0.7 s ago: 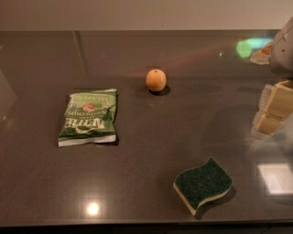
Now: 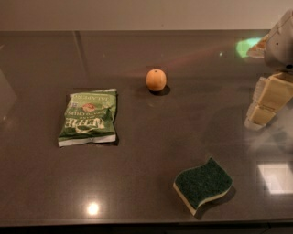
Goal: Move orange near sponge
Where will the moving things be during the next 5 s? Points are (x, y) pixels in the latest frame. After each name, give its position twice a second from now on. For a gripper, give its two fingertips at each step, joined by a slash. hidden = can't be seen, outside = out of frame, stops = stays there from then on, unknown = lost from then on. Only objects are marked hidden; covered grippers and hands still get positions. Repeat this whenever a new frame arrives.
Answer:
orange: (156, 80) (156, 80) (156, 80) (156, 80) (156, 80) (156, 80) (156, 80) (156, 80) (157, 80) (163, 80) (176, 85)
robot gripper: (251, 126)/(248, 54) (236, 110)/(236, 47) (217, 96)/(222, 43) (196, 92)/(204, 47) (176, 91)/(187, 52) (161, 93)/(172, 58) (151, 97)/(161, 62) (151, 94)/(157, 68) (151, 91)/(154, 74) (159, 92)/(161, 73) (172, 98)/(173, 76)

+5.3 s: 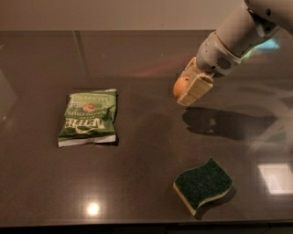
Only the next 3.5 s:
orange: (185, 89) (197, 99) (205, 110) (208, 119) (209, 126) (209, 131) stops
robot gripper: (182, 104)/(182, 79) (194, 115)/(193, 88) (202, 128)/(201, 98) (205, 136)/(203, 107) (206, 142)/(204, 114) (206, 147)/(204, 118) stops

